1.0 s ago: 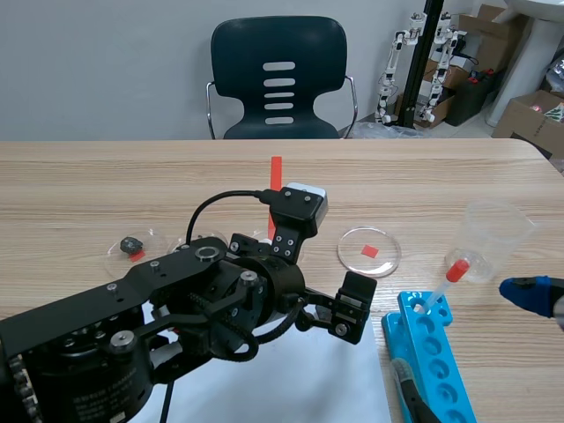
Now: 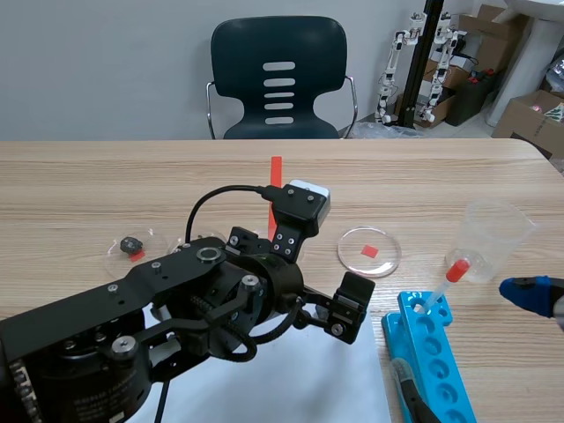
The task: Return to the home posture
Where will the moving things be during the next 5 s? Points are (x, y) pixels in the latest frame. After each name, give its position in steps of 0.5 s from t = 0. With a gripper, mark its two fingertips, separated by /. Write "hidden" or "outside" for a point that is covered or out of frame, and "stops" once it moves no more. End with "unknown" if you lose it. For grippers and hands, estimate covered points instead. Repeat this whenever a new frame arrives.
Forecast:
robot's left gripper: (288, 256)/(353, 285) (283, 261)/(354, 310) (175, 283)/(248, 362) (93, 316)/(168, 409) (43, 262)/(119, 344) (54, 234)/(132, 317) (54, 234)/(132, 317) (58, 228)/(136, 311) stops

